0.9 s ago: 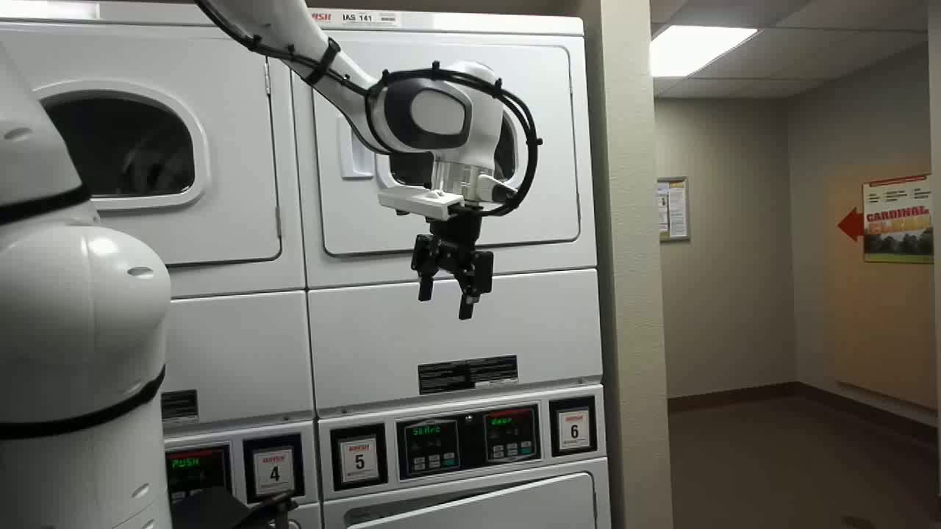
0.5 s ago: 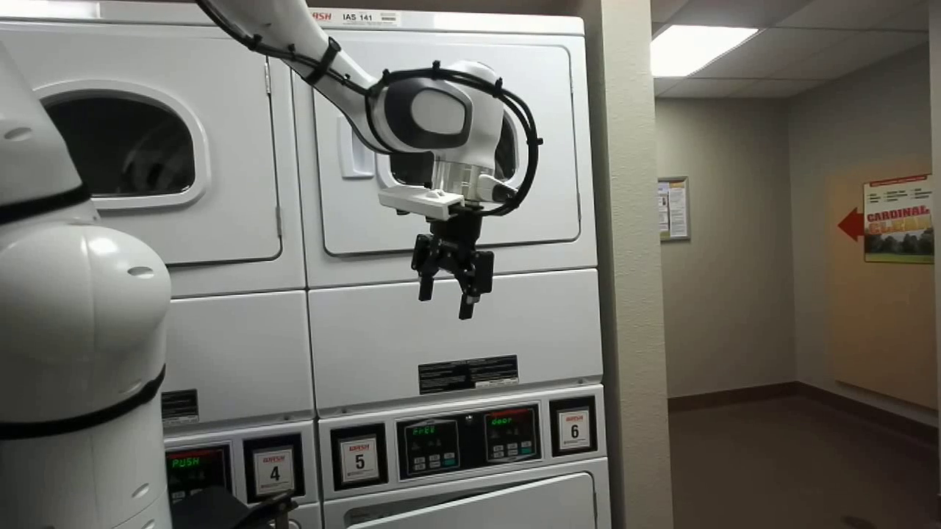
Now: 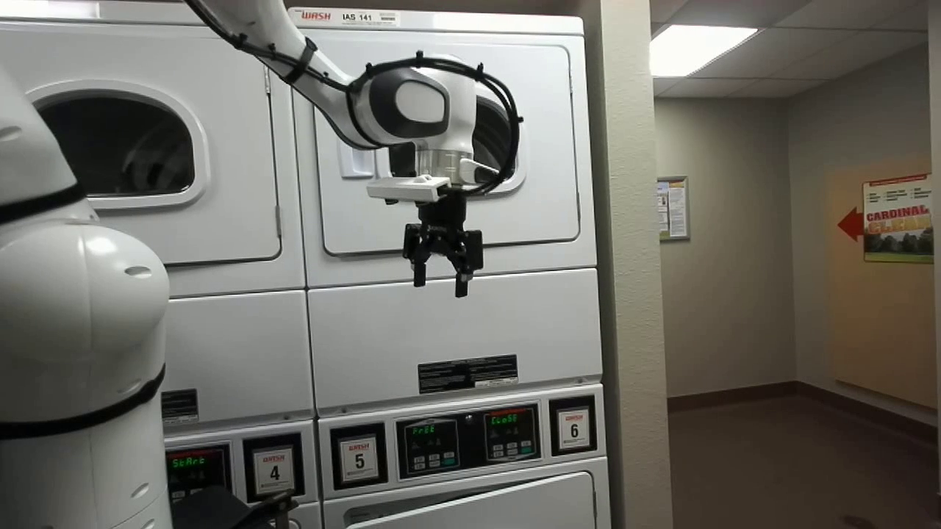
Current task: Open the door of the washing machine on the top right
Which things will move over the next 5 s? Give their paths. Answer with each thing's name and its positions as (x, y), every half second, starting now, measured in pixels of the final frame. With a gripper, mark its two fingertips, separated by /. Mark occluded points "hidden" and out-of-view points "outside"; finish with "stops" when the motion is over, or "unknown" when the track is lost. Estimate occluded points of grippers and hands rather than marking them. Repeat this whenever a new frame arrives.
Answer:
gripper: (461, 295)/(422, 286) (443, 229)/(407, 240) (401, 200)/(369, 216) (387, 202)/(354, 217) (377, 190)/(344, 207) (359, 185)/(328, 205) (346, 176)/(315, 195) (340, 167)/(310, 187) (345, 164)/(317, 187) (350, 177)/(322, 198) (352, 181)/(324, 202)

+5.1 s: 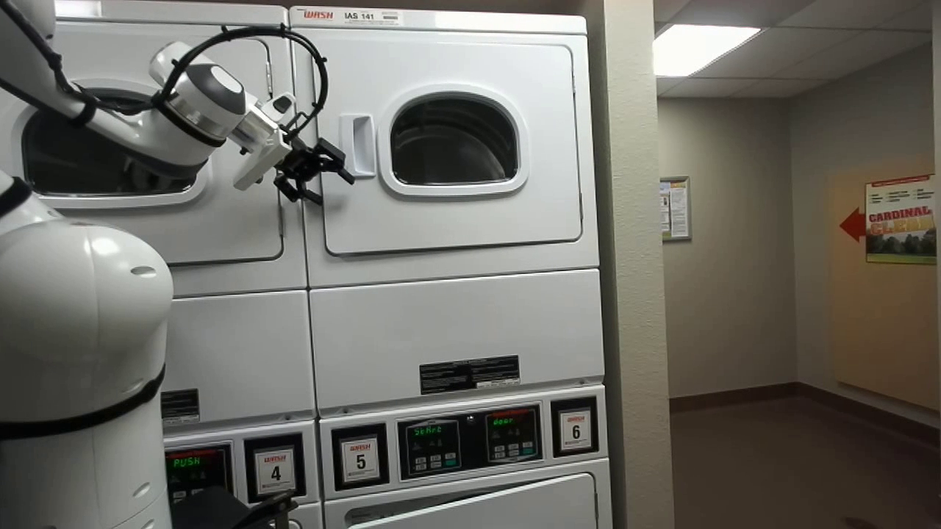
white washing machine door with window: (447, 144) (447, 144) (446, 139) (456, 131) (474, 121) (495, 114) (504, 112) (496, 113) (488, 115) (480, 117) (511, 111)
gripper: (352, 182)/(325, 203) (353, 183)/(327, 206) (348, 175)/(325, 201) (354, 113)/(340, 154) (361, 5)/(367, 77) outside/(372, 7) outside/(386, 71) (401, 77)/(386, 121) (398, 110)/(370, 134) (411, 77)/(386, 113) outside/(421, 61)

